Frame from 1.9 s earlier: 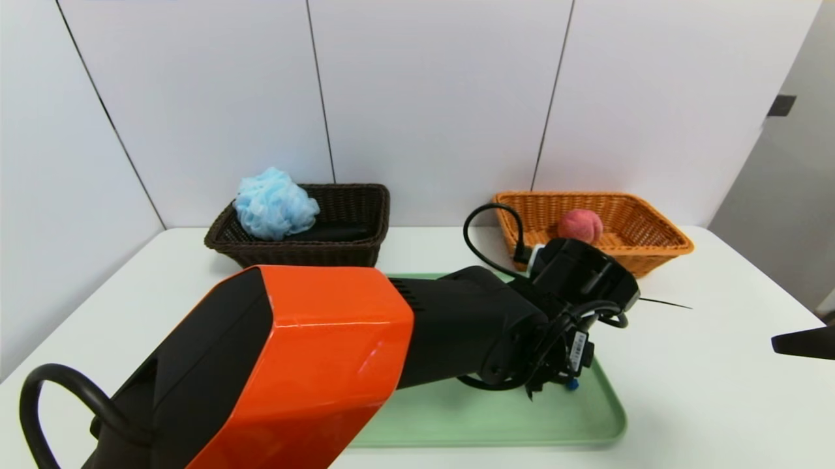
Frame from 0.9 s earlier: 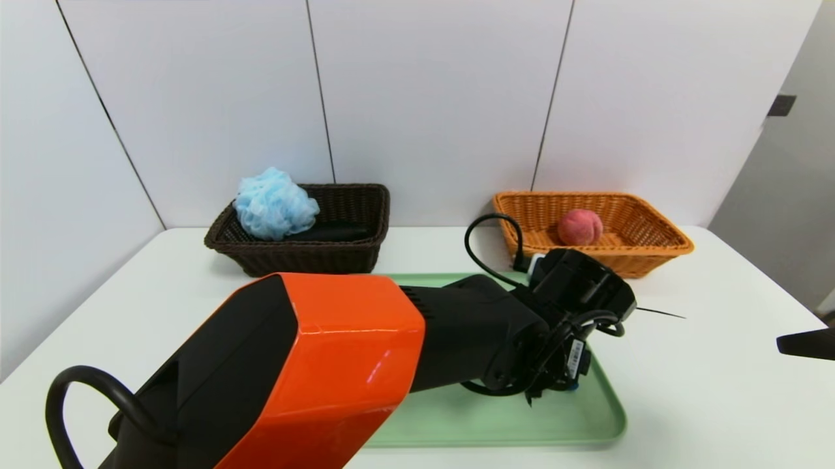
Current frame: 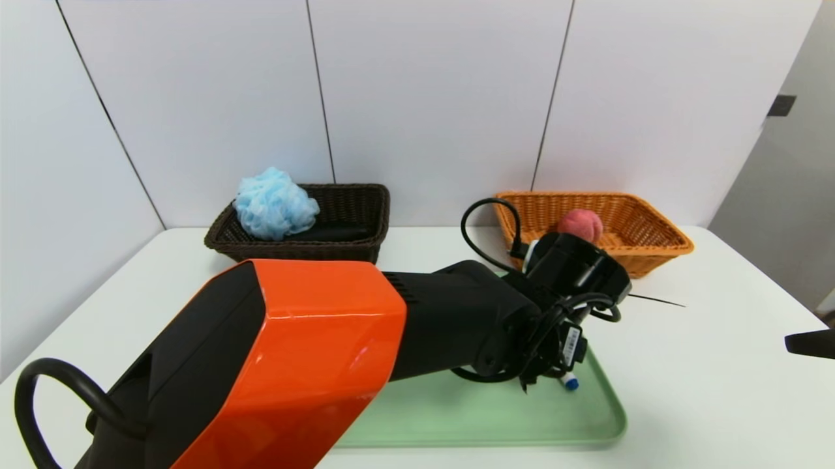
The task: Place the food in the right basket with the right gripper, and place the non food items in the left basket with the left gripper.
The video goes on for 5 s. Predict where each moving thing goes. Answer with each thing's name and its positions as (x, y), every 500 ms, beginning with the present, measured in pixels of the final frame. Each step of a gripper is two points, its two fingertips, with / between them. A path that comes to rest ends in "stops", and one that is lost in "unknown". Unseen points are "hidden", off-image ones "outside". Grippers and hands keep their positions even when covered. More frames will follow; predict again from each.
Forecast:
white marker with blue cap: (555, 362) (555, 362) (555, 362) (555, 362) (555, 362) (555, 362) (555, 362) (555, 362) (555, 362) (549, 363) (538, 361)
robot's left gripper: (498, 313)/(564, 337) (490, 304)/(554, 331) (494, 305)/(562, 328) (499, 321)/(570, 338) (495, 317)/(563, 338) (498, 323)/(565, 345) (502, 326)/(569, 348) (501, 322)/(566, 348) (501, 324)/(566, 350) (513, 330)/(551, 345) (529, 336)/(534, 338)

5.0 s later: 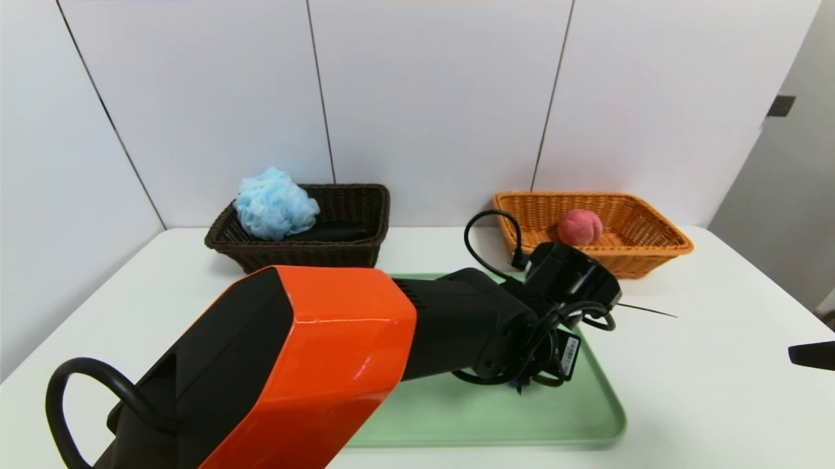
white marker with blue cap: (538, 361) (528, 328) (435, 245) (364, 192) (343, 197) (341, 208) hidden hidden hidden hidden hidden
robot's left gripper: (529, 336)/(534, 338) (522, 309)/(528, 312) (441, 231)/(446, 233) (362, 185)/(366, 188) (338, 194)/(340, 197) (345, 210)/(347, 213) (337, 207)/(346, 221) (323, 186)/(347, 212) (269, 173)/(317, 184) (162, 224)/(238, 223) (12, 332)/(119, 328)
robot's right gripper: (802, 359)/outside (808, 359)/outside (814, 360)/outside (818, 362)/outside (820, 366)/outside (818, 369)/outside (818, 374)/outside (824, 374)/outside (825, 372)/outside outside outside

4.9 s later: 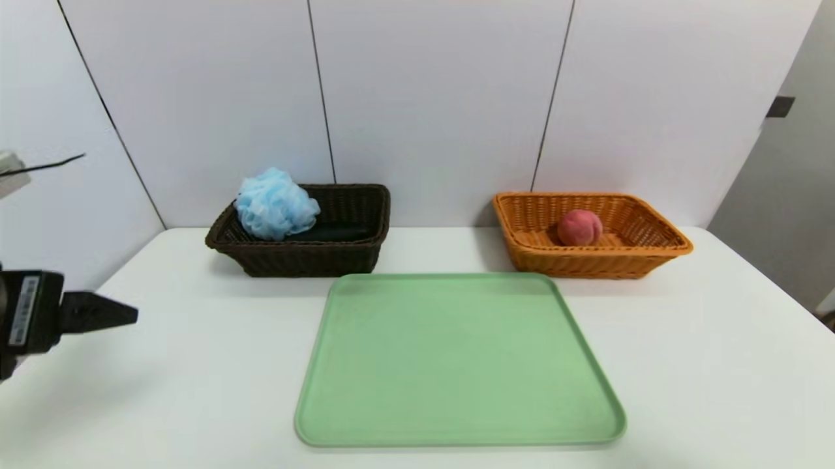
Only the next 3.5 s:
robot's left gripper: (31, 311)/(135, 307) outside/(32, 453) outside outside outside outside outside outside

